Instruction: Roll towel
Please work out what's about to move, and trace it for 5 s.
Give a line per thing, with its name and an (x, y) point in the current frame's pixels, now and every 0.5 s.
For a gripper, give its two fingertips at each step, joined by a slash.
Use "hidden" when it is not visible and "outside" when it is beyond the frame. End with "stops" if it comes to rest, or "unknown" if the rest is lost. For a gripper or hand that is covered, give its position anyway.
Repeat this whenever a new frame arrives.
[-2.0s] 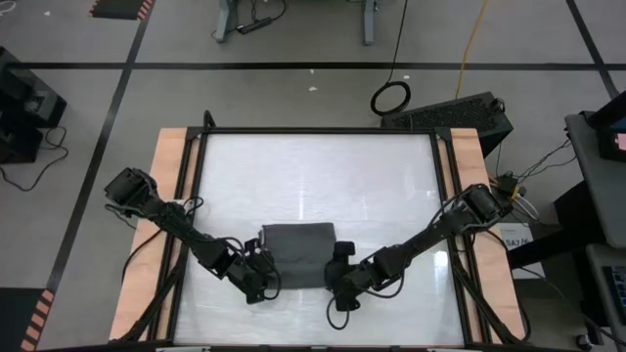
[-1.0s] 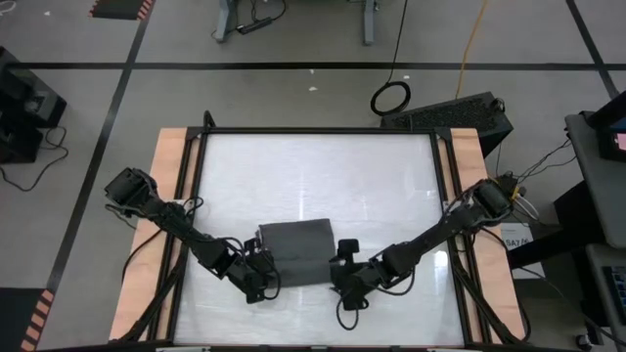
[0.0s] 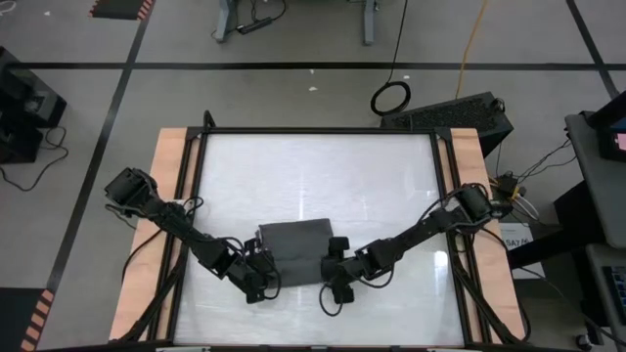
dark grey towel: (296, 253) (296, 254) (295, 254) (297, 254) (301, 254) (303, 258) (304, 264) (306, 268) (308, 263) (311, 258) (311, 258)
robot's left gripper: (271, 270)/(272, 279) (260, 262)/(260, 272) (266, 272)/(263, 290) (271, 266)/(271, 287) (269, 266)/(270, 275) (269, 283)/(269, 284) (272, 284)/(272, 285) (277, 274)/(277, 275) (278, 272)/(279, 273) (282, 265)/(283, 266) (282, 265)/(283, 265)
robot's right gripper: (326, 284)/(324, 262) (325, 286)/(324, 266) (325, 286)/(324, 267) (325, 285)/(324, 267) (325, 279)/(325, 274) (328, 284)/(328, 283) (333, 294)/(333, 293) (335, 293)/(334, 291) (337, 290)/(336, 282) (348, 281)/(349, 266) (347, 290)/(348, 270)

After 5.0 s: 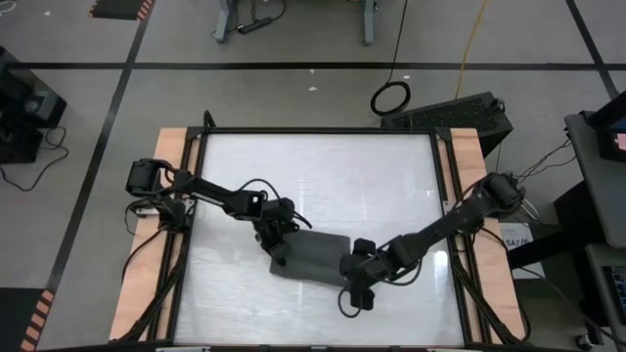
dark grey towel: (311, 258) (313, 257) (310, 261) (309, 263) (309, 263) (309, 261) (309, 257) (310, 255) (310, 260) (310, 271) (310, 271)
robot's left gripper: (282, 265)/(283, 265) (283, 264)/(284, 265) (280, 274)/(280, 275) (276, 281)/(276, 282) (278, 278)/(279, 279) (279, 278)/(280, 279) (282, 269)/(283, 270) (283, 268)/(283, 269) (284, 267)/(284, 268) (282, 276)/(283, 276) (281, 279)/(282, 279)
robot's right gripper: (347, 290)/(348, 270) (347, 280)/(347, 279) (347, 280)/(347, 280) (345, 273)/(345, 273) (348, 267)/(348, 267) (347, 268)/(348, 267) (350, 260)/(351, 252) (345, 265)/(344, 253) (346, 264)/(345, 255) (346, 270)/(346, 269) (347, 271)/(347, 271)

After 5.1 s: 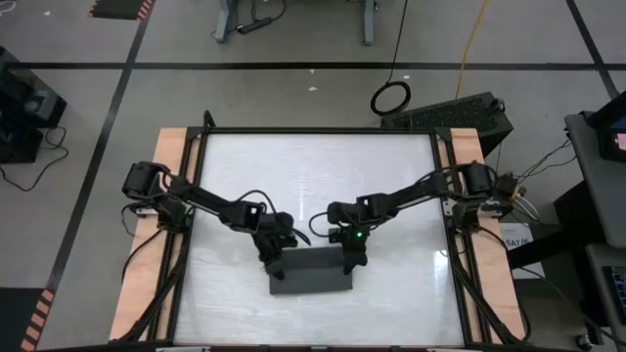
robot's left gripper: (280, 279)/(280, 279) (280, 277)/(280, 277) (280, 276)/(280, 277) (279, 276)/(280, 277) (280, 276)/(280, 277) (270, 271)/(274, 278) (266, 260)/(271, 269) (273, 256)/(274, 267) (262, 257)/(263, 259) (269, 256)/(269, 258) (267, 265)/(268, 267)
robot's right gripper: (346, 273)/(346, 273) (344, 271)/(344, 271) (350, 263)/(351, 256) (334, 263)/(334, 262) (327, 265)/(328, 265) stops

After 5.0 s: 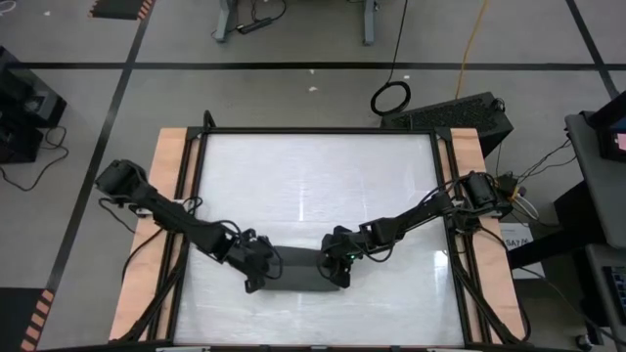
dark grey towel: (298, 269) (300, 269) (301, 270) (300, 271) (300, 271) (300, 271) (300, 271) (300, 270) (300, 270) (303, 280) (306, 287)
robot's left gripper: (267, 265)/(268, 267) (271, 265)/(271, 268) (271, 267)/(272, 270) (270, 270)/(270, 272) (270, 269)/(271, 271) (271, 260)/(272, 262) (268, 268)/(267, 281) (273, 273)/(272, 298) (274, 272)/(274, 282) (274, 289)/(274, 291) (278, 285)/(278, 287)
robot's right gripper: (324, 265)/(324, 265) (325, 264)/(325, 264) (337, 278)/(337, 267) (328, 296)/(329, 273) (329, 292)/(331, 269) (329, 289)/(331, 272) (330, 286)/(331, 276) (330, 286)/(331, 276) (330, 283)/(331, 279) (334, 292)/(334, 291) (338, 296)/(338, 295)

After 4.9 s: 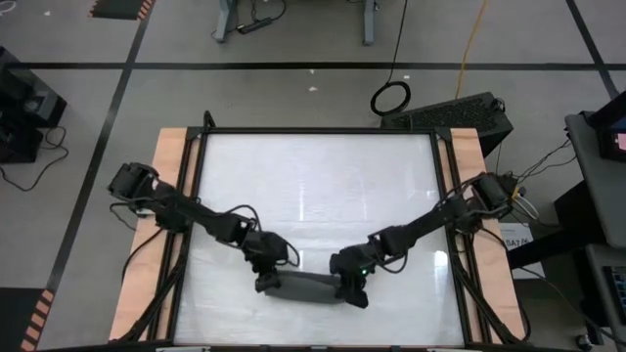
dark grey towel: (305, 287) (309, 286) (312, 284) (314, 280) (315, 275) stops
robot's left gripper: (277, 285)/(277, 287) (283, 279)/(283, 280) (285, 273)/(286, 274) (287, 274)/(287, 275) (289, 270)/(289, 270) (289, 269)/(290, 269) (289, 266)/(291, 268) (289, 252)/(293, 255) (293, 253)/(293, 265) (306, 270)/(306, 275) (303, 268)/(304, 272)
robot's right gripper: (337, 297)/(337, 296) (342, 295)/(342, 294) (344, 295)/(343, 290) (358, 288)/(357, 278) (342, 270)/(342, 267) (336, 273)/(336, 273) (335, 269)/(335, 269) stops

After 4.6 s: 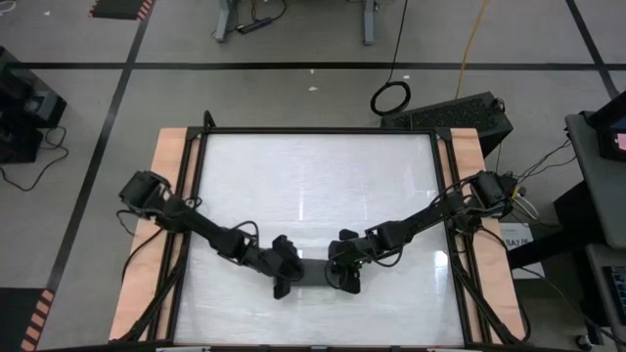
dark grey towel: (313, 272) (314, 270) (314, 267) (315, 266) (314, 265) (313, 264) (313, 265) (314, 264) (319, 257) (324, 253) (325, 252)
robot's left gripper: (304, 271)/(304, 275) (303, 267)/(304, 271) (305, 268)/(306, 272) (308, 262)/(308, 265) (297, 261)/(297, 265) (289, 261)/(289, 264) (298, 254)/(298, 257) (296, 258)/(297, 262) (296, 249)/(298, 253) (300, 246)/(301, 249) (302, 240)/(302, 243)
robot's right gripper: (333, 270)/(333, 270) (332, 263)/(332, 263) (319, 266)/(319, 266) (316, 273)/(316, 273) (317, 273)/(317, 273) (316, 273)/(316, 273) (314, 258)/(314, 258) (318, 259)/(318, 259) (331, 269)/(331, 269) (335, 257)/(335, 257) (340, 255)/(340, 255)

